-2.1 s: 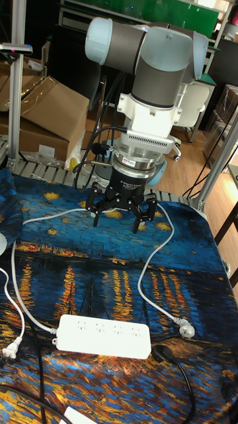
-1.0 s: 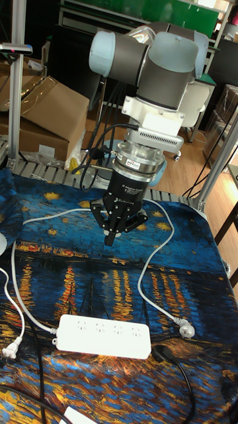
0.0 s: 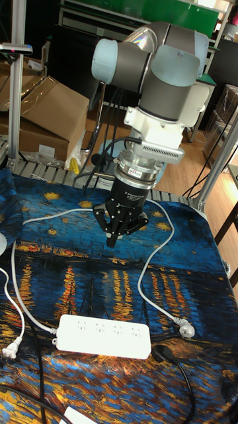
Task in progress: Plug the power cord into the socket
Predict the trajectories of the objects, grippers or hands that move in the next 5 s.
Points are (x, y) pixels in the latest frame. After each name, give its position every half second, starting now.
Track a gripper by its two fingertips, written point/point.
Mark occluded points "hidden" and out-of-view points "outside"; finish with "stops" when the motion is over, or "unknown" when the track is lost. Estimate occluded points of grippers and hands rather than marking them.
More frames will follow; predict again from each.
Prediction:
black two-finger gripper: (109, 246)/(112, 247) (107, 247)/(111, 248) (109, 248)/(112, 249) (109, 248)/(113, 249) (109, 251)/(113, 252) (109, 256)/(112, 257) (94, 274)/(98, 274) (82, 287)/(85, 287) (76, 289)/(80, 290) (54, 314)/(59, 314) (29, 342)/(37, 340)

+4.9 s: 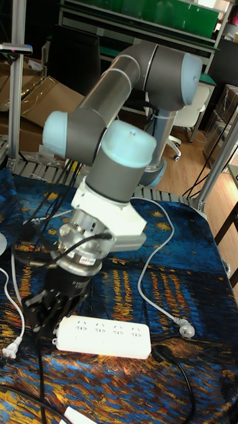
black two-finger gripper: (33, 338)/(39, 337) (16, 352)/(30, 348) (15, 346)/(29, 342) (18, 339)/(32, 336) (15, 342)/(29, 340) (14, 345)/(29, 344) (13, 350)/(29, 351) (12, 352)/(28, 354) (9, 348)/(26, 350) (8, 347)/(24, 349) (7, 351)/(24, 353)

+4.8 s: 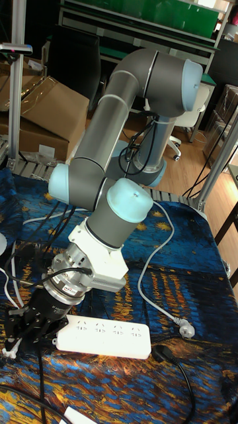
black two-finger gripper: (8, 350)/(24, 352) (7, 353)/(23, 355) (6, 351)/(22, 354) (6, 343)/(23, 346) (7, 346)/(24, 349) (8, 349)/(24, 352) (9, 348)/(22, 350) stops

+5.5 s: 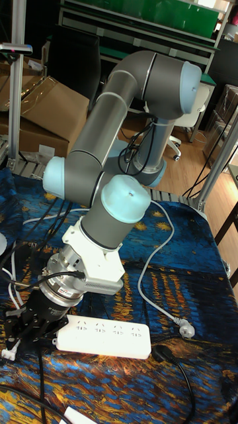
black two-finger gripper: (9, 349)/(20, 351) (9, 351)/(19, 353) (9, 352)/(18, 354) (9, 354)/(16, 355) outside outside outside outside outside outside outside

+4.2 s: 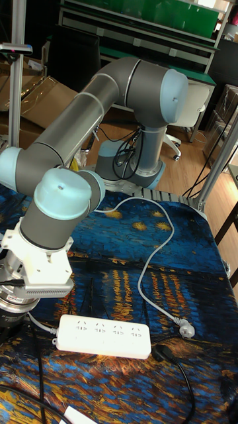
white two-prong power plug: hidden hidden hidden hidden hidden hidden (36, 313) (50, 303) (62, 297) (64, 303) (67, 307)
black two-finger gripper: outside outside outside outside outside outside (33, 316)/(37, 312) (48, 306)/(51, 302) (60, 301)/(63, 296) (62, 306)/(65, 301) (65, 311)/(68, 306)

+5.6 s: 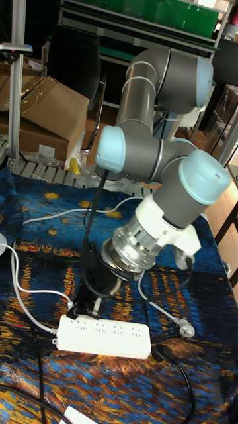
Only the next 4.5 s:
white two-prong power plug: (72, 313) (75, 315) (77, 317) (79, 319) (81, 319) (82, 319) (82, 320) (82, 321) stops
black two-finger gripper: (70, 317)/(73, 312) (72, 319)/(75, 314) (74, 320)/(77, 316) (76, 322)/(79, 317) (78, 322)/(81, 317) (78, 323)/(81, 318) (79, 323)/(82, 319) (79, 324)/(82, 319) stops

